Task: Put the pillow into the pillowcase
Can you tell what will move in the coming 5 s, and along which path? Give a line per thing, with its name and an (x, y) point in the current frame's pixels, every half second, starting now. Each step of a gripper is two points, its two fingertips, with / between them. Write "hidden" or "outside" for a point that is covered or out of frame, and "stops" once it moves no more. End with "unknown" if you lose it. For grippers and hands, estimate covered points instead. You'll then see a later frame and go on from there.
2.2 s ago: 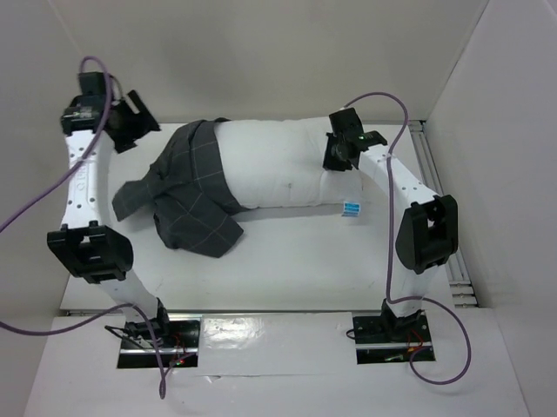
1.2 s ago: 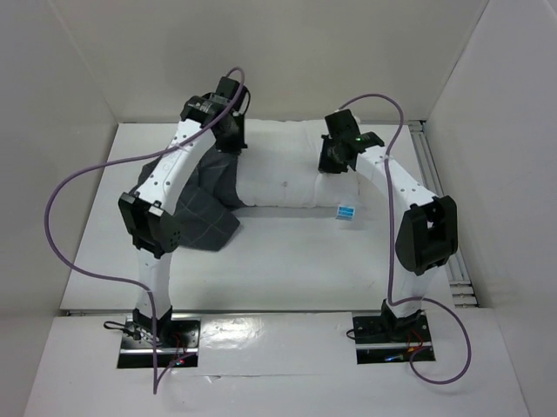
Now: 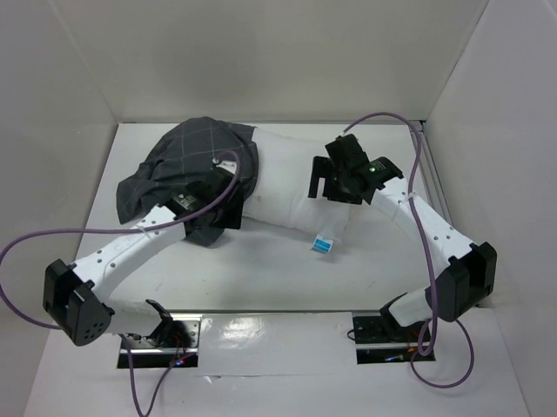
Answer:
white pillow: (269, 176) (269, 176) (269, 176) (260, 166) (263, 178) (282, 211) (283, 210) (276, 205) (274, 213) (274, 213) (272, 202)
dark grey checked pillowcase: (191, 176) (191, 176) (191, 176) (207, 168) (199, 176) (203, 212) (205, 214) (198, 209) (191, 214) (192, 214) (219, 196)
robot's left gripper: (215, 216)/(237, 219) (225, 215)/(243, 217) (225, 209)/(225, 209) (291, 179)/(291, 179) (273, 157)/(273, 157) (266, 183)/(266, 183) (268, 151)/(290, 147) (233, 118)/(260, 117) (242, 183)/(268, 186) (252, 190)/(252, 190) (321, 186)/(321, 186)
robot's right gripper: (312, 194)/(342, 199) (318, 205)/(346, 209) (332, 214)/(360, 220) (313, 214)/(313, 214) (336, 172)/(336, 172) (368, 182)/(368, 182) (336, 149)/(358, 156) (342, 155)/(371, 163) (347, 191)/(375, 199) (347, 196)/(375, 204) (324, 203)/(324, 203)

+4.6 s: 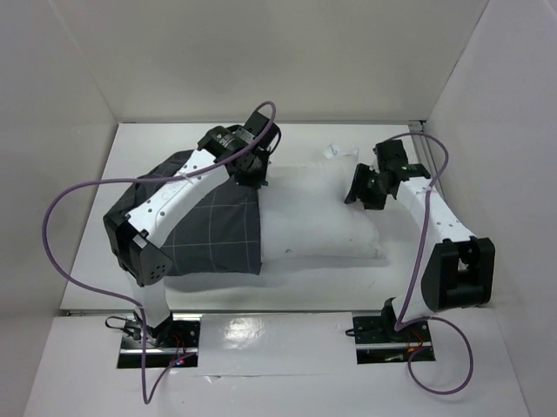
white pillow: (274, 213) (272, 198) (265, 196) (263, 199) (263, 200) (263, 200) (263, 200) (264, 199) (272, 223) (277, 225) (276, 208)
dark grey checked pillowcase: (192, 214) (227, 190) (197, 186) (193, 185) (192, 184) (192, 184) (192, 184) (203, 208) (208, 235) (201, 218) (196, 190)
robot's left gripper: (258, 187)/(258, 187) (325, 183)/(325, 183) (275, 154)/(302, 157) (203, 247)/(233, 247) (204, 267)/(230, 264) (206, 262)/(230, 257) (215, 252)/(215, 252) (292, 204)/(292, 204) (299, 190)/(299, 190) (271, 151)/(293, 154) (234, 154)/(263, 156)
robot's right gripper: (346, 202)/(361, 207) (326, 200)/(326, 200) (325, 190)/(325, 190) (313, 181)/(336, 194) (320, 185)/(345, 196) (328, 204)/(355, 214) (328, 223)/(351, 229) (309, 186)/(309, 186) (351, 180)/(351, 180) (345, 199)/(346, 200) (374, 160)/(398, 177)

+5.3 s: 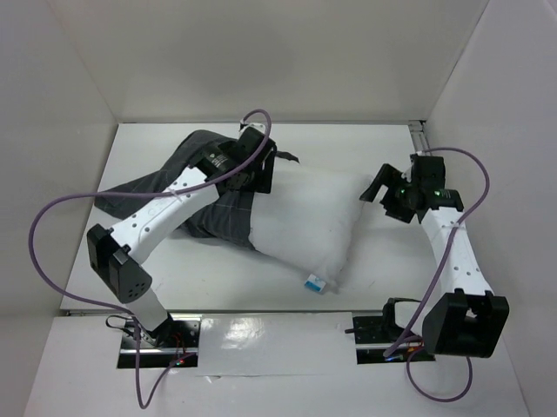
white pillow: (275, 207) (275, 207) (273, 200) (266, 178) (267, 178) (264, 180) (264, 180) (261, 179) (246, 175) (255, 216) (253, 203)
dark grey checked pillowcase: (197, 189) (197, 189) (205, 184) (232, 168) (224, 172) (210, 171) (210, 171) (210, 172) (210, 177) (219, 232) (209, 177)
robot's left gripper: (237, 180)/(263, 183) (239, 183)/(254, 184) (251, 182)/(251, 182) (322, 172)/(322, 172) (291, 182)/(314, 185) (229, 247)/(258, 248) (237, 234)/(261, 235) (253, 230)/(253, 230) (304, 187)/(304, 187) (284, 148)/(284, 148) (275, 162)/(298, 162)
robot's right gripper: (362, 197)/(386, 212) (353, 212)/(376, 226) (334, 220)/(350, 231) (319, 187)/(319, 187) (317, 208)/(317, 208) (321, 193)/(344, 204) (327, 211)/(353, 217) (311, 243)/(320, 245) (309, 195)/(309, 195) (339, 186)/(339, 186) (330, 185)/(356, 194)

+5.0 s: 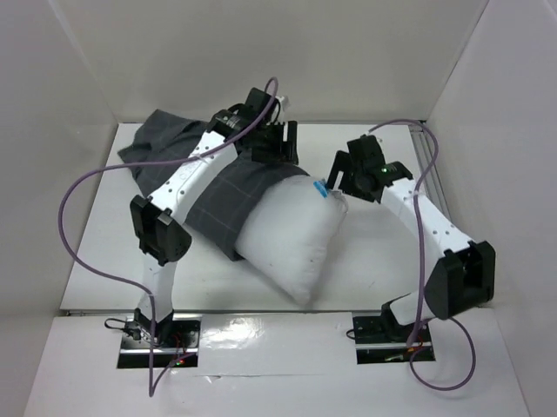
white pillow: (253, 203) (244, 198) (244, 198) (243, 194) (241, 194) (244, 221) (258, 198) (244, 188) (244, 188) (244, 186) (240, 175)
dark grey checked pillowcase: (209, 177) (205, 168) (205, 168) (207, 166) (210, 181) (205, 232) (224, 194) (205, 177) (205, 177) (204, 177) (200, 172)
robot's left gripper: (275, 162)/(298, 162) (248, 191)/(273, 199) (216, 195)/(239, 201) (225, 204)/(225, 204) (302, 161)/(302, 161) (317, 179)/(317, 179) (322, 174)/(323, 174) (258, 239)/(284, 246) (232, 251)/(258, 250) (254, 238)/(254, 238) (321, 159)/(321, 159)
robot's right gripper: (330, 185)/(357, 194) (339, 191)/(365, 202) (305, 235)/(327, 244) (292, 246)/(308, 252) (309, 182)/(309, 182) (311, 207)/(311, 207) (331, 205)/(331, 205) (322, 193)/(343, 205) (323, 221)/(347, 229) (301, 250)/(303, 250) (290, 172)/(290, 172)

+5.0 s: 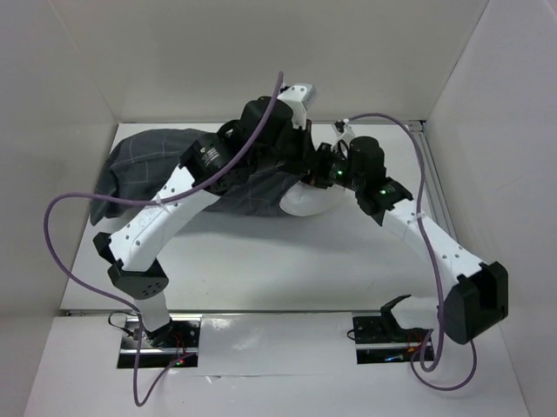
white pillow: (240, 174) (254, 185) (261, 177) (273, 171) (273, 171) (268, 168) (260, 167) (248, 172) (244, 174) (243, 173) (240, 170)
dark grey checked pillowcase: (200, 172) (226, 183) (224, 162) (250, 154) (250, 154) (252, 159) (248, 166) (231, 170) (225, 172) (224, 171) (220, 168)
robot's left gripper: (321, 159)/(321, 159) (296, 132)/(296, 132) (294, 150)/(321, 154) (285, 182)/(310, 190) (292, 189)/(295, 190) (322, 176)/(322, 176) (333, 170)/(333, 170) (299, 194)/(320, 199) (273, 245)/(295, 252) (286, 242)/(286, 242) (281, 232)/(281, 232)
robot's right gripper: (291, 172)/(291, 172) (330, 185)/(330, 185) (353, 169)/(358, 174) (360, 182)/(380, 198) (329, 215)/(348, 228) (317, 180)/(317, 180) (305, 189)/(305, 189) (318, 191)/(332, 204) (319, 235)/(338, 244) (308, 246)/(325, 252) (308, 209)/(308, 209)

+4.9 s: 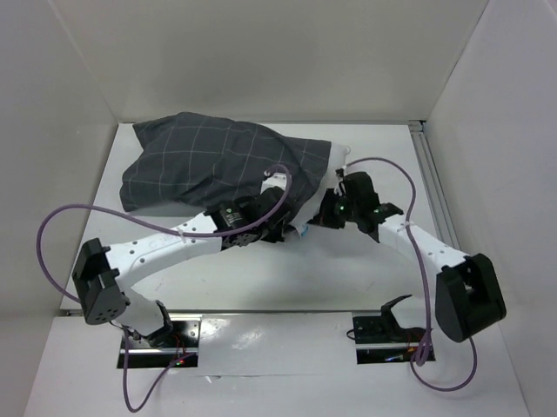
white pillow: (242, 170) (231, 169) (256, 182) (256, 180) (256, 178) (251, 179) (244, 184) (232, 193) (230, 210) (231, 228) (231, 222)
dark grey checked pillowcase: (223, 169) (211, 163) (236, 182) (240, 174) (241, 168) (238, 166) (228, 174) (211, 189) (203, 213) (201, 237) (218, 228)
robot's left gripper: (280, 231)/(280, 231) (306, 199)/(306, 199) (311, 118)/(311, 118) (300, 161)/(323, 168) (289, 202)/(316, 214) (278, 210)/(291, 215) (301, 184)/(301, 184) (321, 172)/(321, 172) (349, 165)/(349, 165) (344, 187)/(351, 188) (237, 145)/(261, 144)
robot's right gripper: (308, 220)/(308, 220) (293, 196)/(293, 196) (312, 174)/(312, 174) (342, 185)/(345, 189) (351, 188)/(369, 202) (312, 234)/(330, 244) (297, 196)/(297, 196) (278, 186)/(278, 186) (295, 177)/(295, 177) (279, 209)/(281, 211) (327, 207)/(345, 220)

